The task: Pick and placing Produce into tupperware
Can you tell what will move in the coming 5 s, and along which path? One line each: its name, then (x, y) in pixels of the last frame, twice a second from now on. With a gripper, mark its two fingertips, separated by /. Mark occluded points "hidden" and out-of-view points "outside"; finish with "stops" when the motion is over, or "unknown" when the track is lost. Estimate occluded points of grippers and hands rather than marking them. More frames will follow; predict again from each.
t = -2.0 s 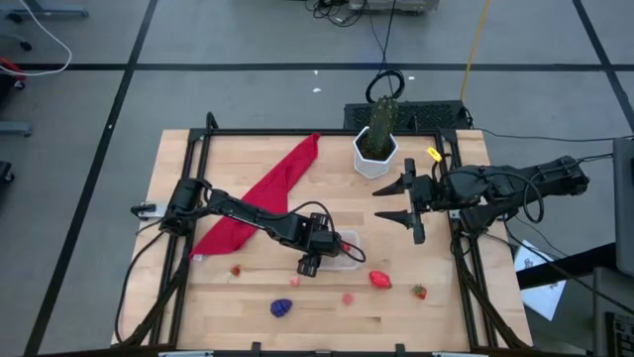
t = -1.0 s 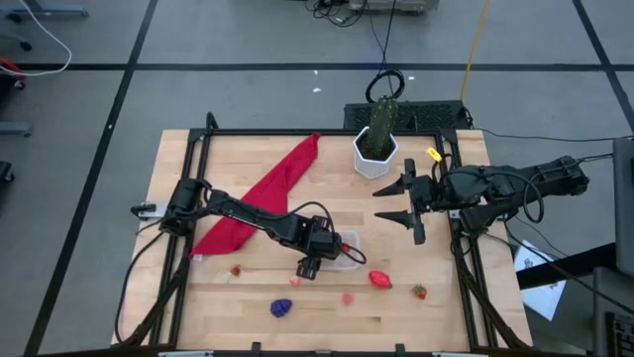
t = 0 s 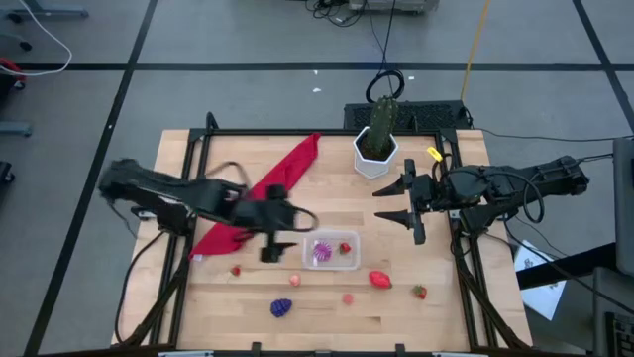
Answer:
robot's left gripper: (300, 213)/(297, 243) (257, 245)/(261, 272) (236, 253)/(254, 270) (234, 250)/(254, 265) (227, 262)/(249, 273) (229, 266)/(250, 275) (230, 269)/(251, 280) (228, 265)/(249, 277) (229, 267)/(246, 277) (233, 269)/(242, 275) (234, 270)/(241, 274)

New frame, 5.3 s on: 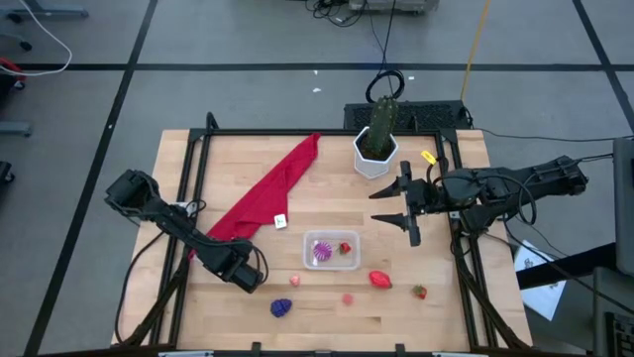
robot's left gripper: (234, 270)/(241, 274) (234, 272)/(241, 276) (247, 271)/(253, 276) (263, 253)/(268, 259) (281, 239)/(284, 246) (309, 241)/(311, 249) (321, 243)/(322, 251) (327, 246)/(328, 254) (313, 234)/(314, 242) stops
robot's right gripper: (371, 216)/(369, 198) (371, 216)/(369, 198) (371, 216)/(369, 198) (371, 216)/(369, 198) (379, 211)/(377, 193) (387, 206)/(385, 188) (393, 203)/(391, 185) (392, 202)/(390, 183) (390, 204)/(387, 185) stops

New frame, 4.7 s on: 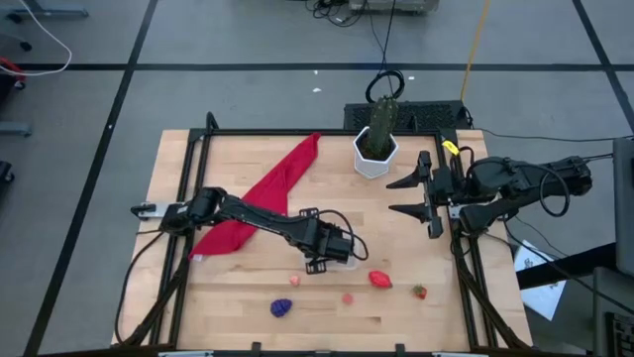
robot's left gripper: (315, 234)/(316, 242) (316, 235)/(317, 243) (316, 236)/(317, 243) (316, 236)/(317, 243) (315, 233)/(317, 245) (317, 227)/(320, 243) (307, 230)/(313, 248) (306, 237)/(312, 254) (303, 233)/(308, 251) (297, 255)/(303, 273) (289, 261)/(300, 282)
robot's right gripper: (388, 206)/(386, 188) (388, 206)/(386, 188) (388, 206)/(386, 188) (388, 206)/(386, 188) (388, 206)/(386, 188) (388, 206)/(386, 188) (386, 203)/(384, 183) (386, 200)/(383, 183) (385, 200)/(383, 184) (386, 203)/(383, 187) (390, 220)/(385, 204)

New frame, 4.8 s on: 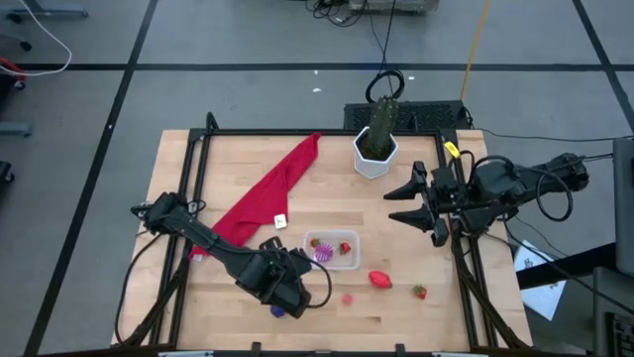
robot's left gripper: (294, 262)/(301, 279) (284, 266)/(299, 291) (274, 272)/(289, 293) (288, 266)/(301, 288) (287, 270)/(300, 290) (285, 268)/(298, 288) (291, 270)/(301, 285) (292, 274)/(300, 286) (293, 276)/(297, 283) (290, 277)/(294, 283) (312, 258)/(316, 265)

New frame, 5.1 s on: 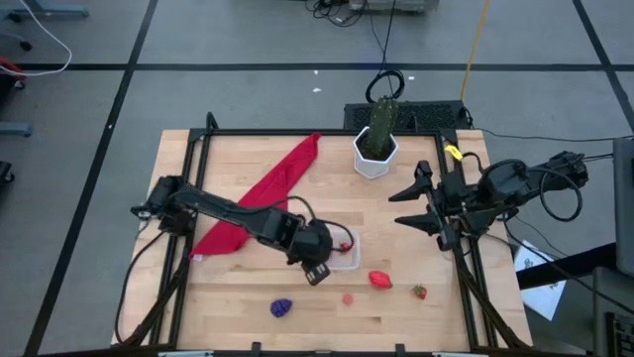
robot's left gripper: (315, 255)/(319, 262) (327, 249)/(330, 256) (335, 240)/(338, 247) (337, 243)/(339, 250) (337, 243)/(340, 250) (337, 241)/(341, 252) (333, 231)/(338, 245) (301, 271)/(306, 288) (282, 294)/(290, 310) (265, 286)/(282, 308) (276, 296)/(292, 319)
robot's right gripper: (395, 218)/(389, 200) (414, 206)/(407, 187) (409, 209)/(403, 190) stops

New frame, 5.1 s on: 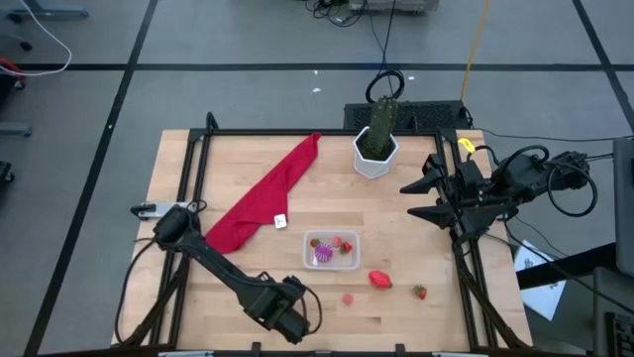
robot's left gripper: (277, 295)/(292, 319) (272, 296)/(287, 319) (272, 296)/(286, 317) (274, 295)/(285, 311) (275, 297)/(284, 310) (275, 299)/(284, 311) (279, 292)/(288, 306) (289, 274)/(297, 287) (311, 249)/(318, 262) (326, 240)/(331, 255) (338, 236)/(342, 251)
robot's right gripper: (407, 210)/(400, 192) (407, 210)/(400, 192) (407, 210)/(400, 192) (407, 210)/(400, 192) (406, 211)/(399, 192) (404, 212)/(397, 194) (404, 212)/(397, 194) (404, 212)/(397, 194) (405, 211)/(398, 193) (419, 203)/(412, 184) (422, 201)/(415, 182)

